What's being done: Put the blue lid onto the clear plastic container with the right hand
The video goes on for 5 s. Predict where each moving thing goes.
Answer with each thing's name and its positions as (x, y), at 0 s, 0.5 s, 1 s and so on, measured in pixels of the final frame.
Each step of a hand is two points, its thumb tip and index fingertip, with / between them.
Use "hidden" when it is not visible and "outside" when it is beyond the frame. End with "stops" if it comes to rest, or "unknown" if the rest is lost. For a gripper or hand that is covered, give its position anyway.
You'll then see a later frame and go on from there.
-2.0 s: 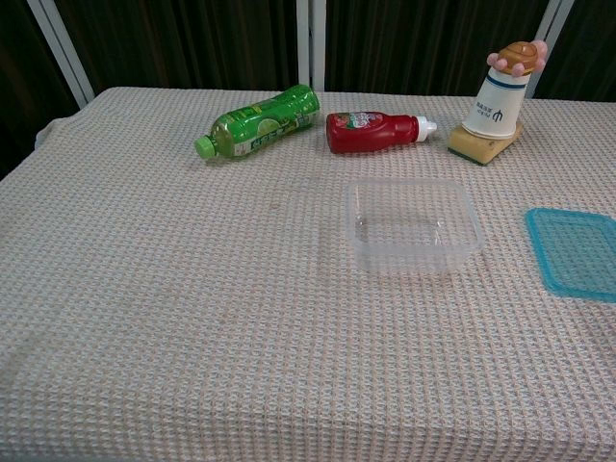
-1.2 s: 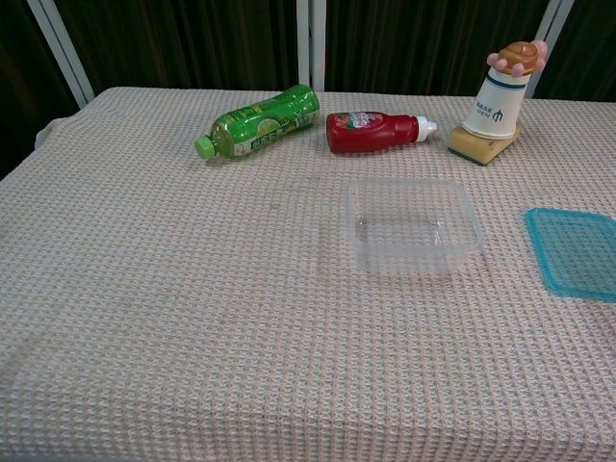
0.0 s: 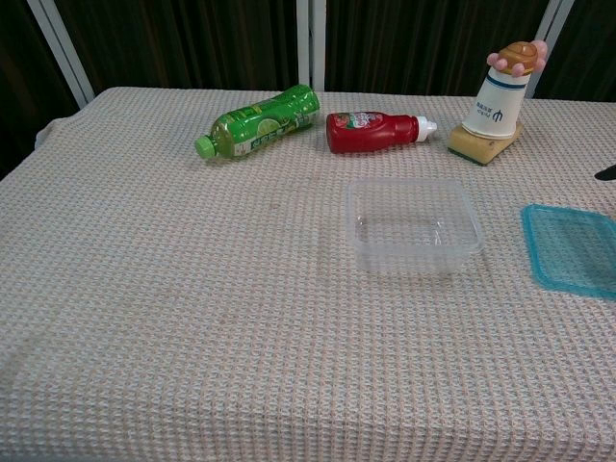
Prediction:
blue plastic lid: (588, 251) (503, 219) (483, 207) (485, 208) (508, 223) (523, 232) (523, 232) (522, 232) (526, 226) (542, 195) (488, 179)
right robot hand: (614, 287)/(595, 176) (540, 251)/(498, 154) (479, 223)/(444, 146) (476, 196)/(438, 150) (508, 196)/(467, 159) (540, 250)/(501, 166) (532, 272)/(494, 178) (525, 270)/(486, 181) (526, 264)/(490, 174) (544, 238)/(505, 142) (493, 225)/(447, 126)

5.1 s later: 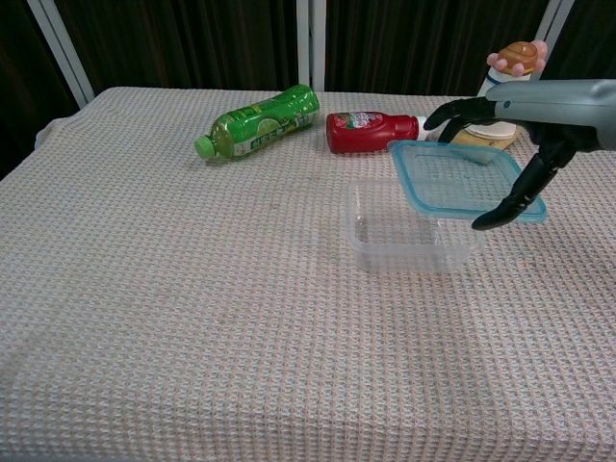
blue plastic lid: (467, 180) (409, 207) (404, 210) (415, 212) stops
right robot hand: (473, 226)/(424, 127) (404, 252)/(372, 155) (394, 253)/(369, 159) (404, 255)/(381, 161) (406, 256)/(383, 163) (406, 257)/(382, 161) (409, 260)/(381, 159) (409, 253)/(379, 159) (404, 227)/(374, 152) (385, 230)/(361, 166) (380, 230)/(361, 183)

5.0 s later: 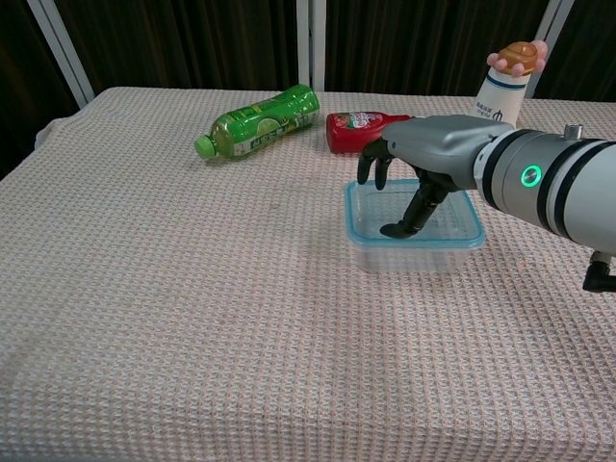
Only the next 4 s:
right robot hand: (380, 230)/(361, 183) (381, 233)/(363, 189) (391, 242)/(369, 189) (405, 258)/(375, 188) (445, 247)/(416, 181) (437, 235)/(416, 185) (442, 239)/(421, 183) (439, 234)/(419, 182) (453, 233)/(426, 167)

